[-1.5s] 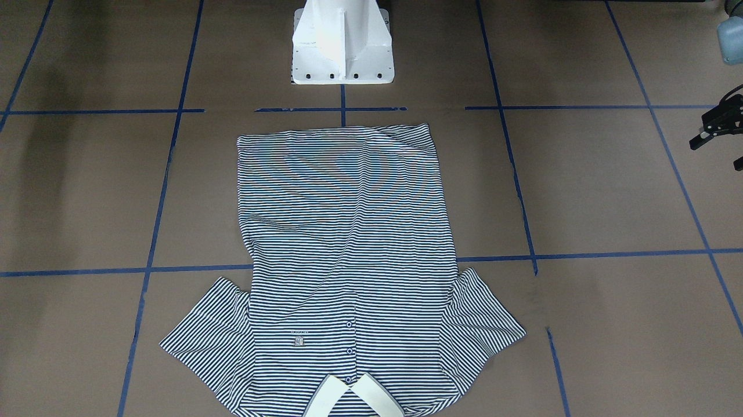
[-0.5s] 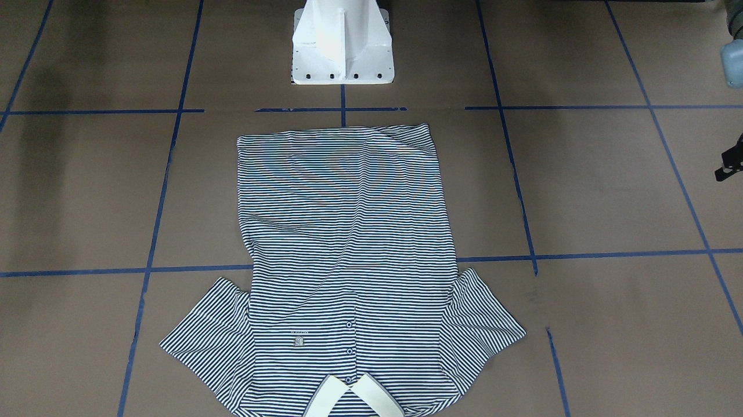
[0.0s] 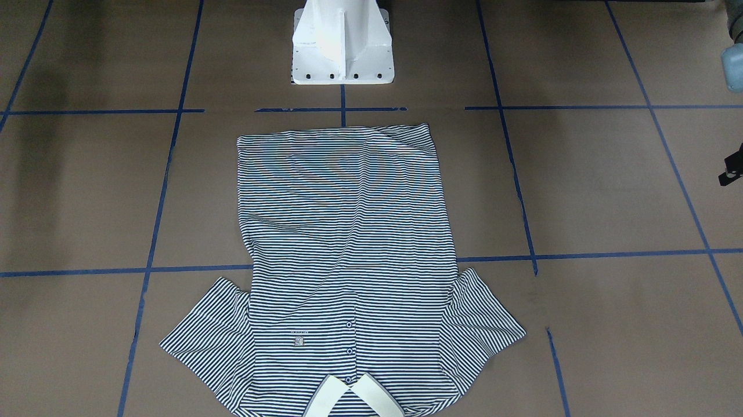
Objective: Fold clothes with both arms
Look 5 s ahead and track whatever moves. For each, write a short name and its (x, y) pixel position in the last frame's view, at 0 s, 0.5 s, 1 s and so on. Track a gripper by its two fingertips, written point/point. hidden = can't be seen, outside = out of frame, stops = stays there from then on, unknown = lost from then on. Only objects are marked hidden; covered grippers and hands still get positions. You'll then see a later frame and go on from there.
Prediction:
robot's left gripper: outside/(723, 183) (731, 198)/(687, 185) (714, 205)/(671, 189) (713, 208)/(671, 191) (713, 210)/(671, 192) (714, 213)/(672, 195) (714, 214)/(672, 195) (709, 212)/(668, 193) (700, 207)/(661, 187) (697, 210)/(658, 190) (630, 238)/(590, 221)
robot's right gripper: outside (38, 256)/outside (118, 307)/(74, 309) (163, 338)/(124, 330) (179, 342)/(144, 335) (183, 346)/(152, 340) (174, 345)/(174, 345) (226, 331)/(226, 331) (295, 333)/(295, 333) (309, 355)/(301, 353) (325, 351)/(286, 345)

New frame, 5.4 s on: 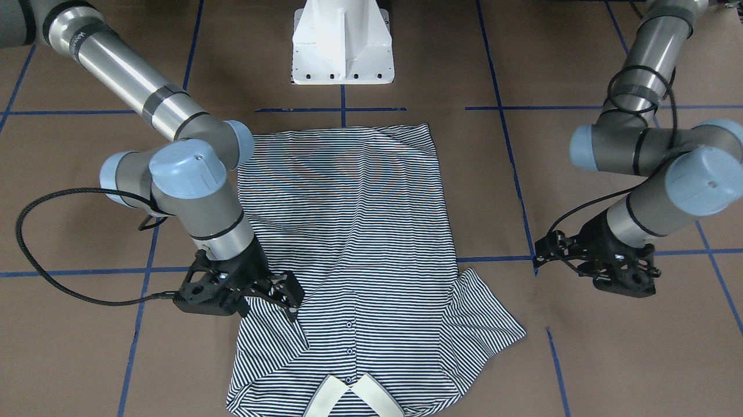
robot's left gripper: (577, 274)/(535, 265) (551, 313)/(511, 311) (535, 324)/(502, 323) (528, 329)/(503, 329) (508, 332)/(508, 332) (523, 337)/(502, 337) (529, 337)/(499, 337) (519, 334)/(497, 334) (496, 338)/(487, 338) (490, 334)/(490, 334) (531, 344)/(516, 344)
robot's right gripper: (293, 318)/(248, 314) (254, 284)/(212, 283) (253, 277)/(211, 277) (253, 276)/(211, 276) (250, 276)/(208, 276) (252, 275)/(210, 275) (255, 274)/(213, 274) (259, 271)/(218, 271) (263, 269)/(222, 269) (264, 269)/(223, 269) (268, 268)/(227, 267)

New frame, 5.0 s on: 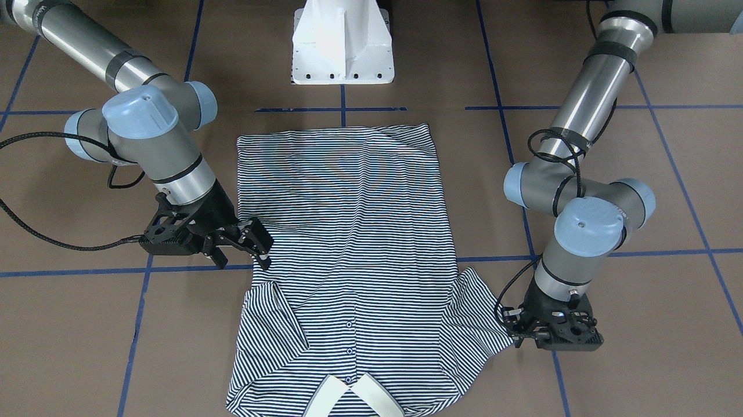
robot's left gripper: (531, 345)/(519, 345) (522, 333)/(496, 333) (510, 334)/(507, 334) (471, 336)/(470, 336) (424, 320)/(423, 320) (417, 336)/(416, 336) (434, 298)/(399, 297) (461, 230)/(427, 224) (465, 223)/(432, 216) stops
robot's right gripper: (268, 268)/(227, 267) (269, 267)/(228, 266) (269, 266)/(228, 266) (268, 266)/(228, 266) (267, 266)/(227, 266) (267, 266)/(227, 266) (266, 236)/(229, 235) (268, 158)/(237, 151) (258, 138)/(233, 127) (254, 142)/(232, 132) (252, 144)/(233, 135)

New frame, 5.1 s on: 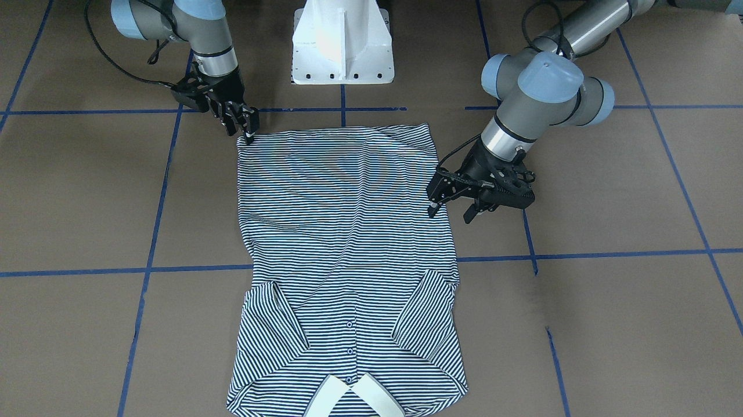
striped polo shirt with white collar: (347, 277) (347, 277) (347, 277) (347, 277) (347, 277) (347, 277) (346, 276) (344, 273) (343, 271) (339, 268) (335, 265)
robot's left gripper: (464, 222)/(430, 215) (464, 222)/(431, 216) (466, 222)/(433, 216) (449, 198)/(417, 195) (435, 136)/(408, 138) (431, 122)/(410, 124) (432, 126)/(412, 128) (426, 129)/(419, 130) (416, 117)/(416, 117) (414, 95)/(413, 95) (409, 84)/(408, 84)
robot's right gripper: (251, 144)/(234, 136) (250, 145)/(237, 139) (246, 142)/(244, 140) (246, 138)/(245, 138) (245, 133)/(245, 133) (245, 132)/(244, 132) (243, 132)/(242, 132) (243, 132)/(242, 132) (237, 124)/(236, 124) (225, 96)/(224, 96) (218, 89)/(217, 88)

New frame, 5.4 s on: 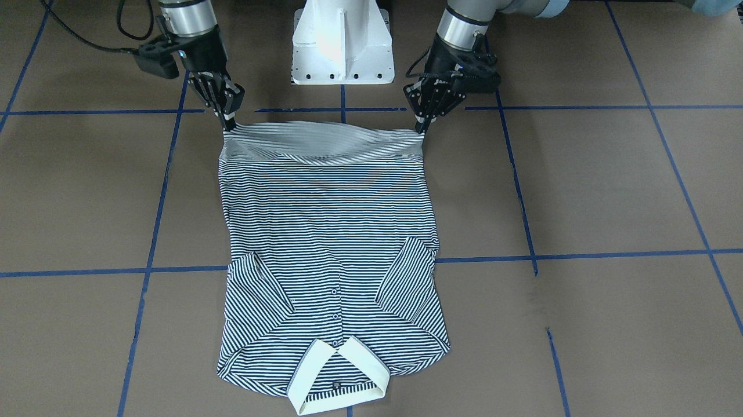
striped polo shirt with white collar: (332, 263) (334, 287) (335, 300) stops
robot's left gripper: (420, 134)/(419, 134) (444, 224)/(444, 224) (461, 283)/(461, 283) (465, 301)/(464, 301) (467, 308)/(466, 309) (468, 314)/(468, 315) (467, 320)/(465, 320) (472, 320)/(453, 323) (467, 318)/(444, 320) (470, 314)/(447, 317) (473, 313)/(450, 316)
robot's right gripper: (231, 132)/(230, 132) (227, 230)/(226, 230) (221, 316)/(220, 315) (219, 340)/(218, 339) (213, 346)/(212, 345) (214, 348)/(213, 347) (214, 346)/(214, 345) (224, 351)/(210, 341) (224, 318)/(191, 296) (223, 254)/(196, 235) (238, 242)/(213, 225)

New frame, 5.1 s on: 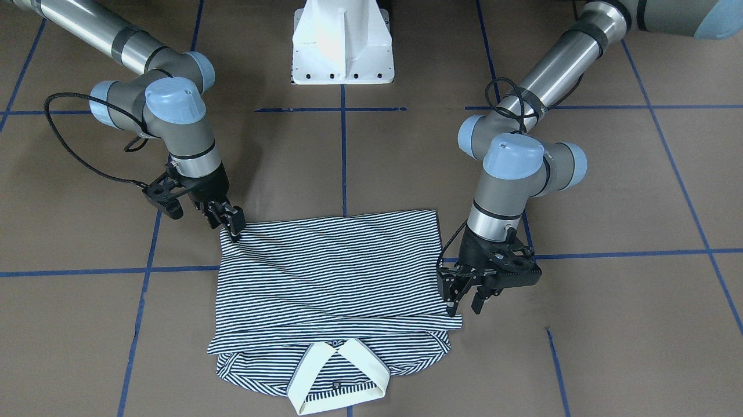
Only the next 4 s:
striped polo shirt with white collar: (333, 305) (322, 282) (310, 260) (296, 223) (281, 182) stops
robot's left gripper: (474, 313)/(450, 315) (475, 312)/(451, 315) (473, 311)/(449, 313) (459, 289)/(435, 290) (422, 232)/(401, 231) (411, 169)/(391, 170) (410, 164)/(390, 166) (407, 169)/(393, 172) (412, 183)/(411, 183)
robot's right gripper: (238, 241)/(216, 226) (235, 233)/(232, 232) (233, 208)/(232, 208) (239, 111)/(238, 111) (246, 70)/(238, 65) (249, 86)/(221, 66) (243, 100)/(215, 78) stops

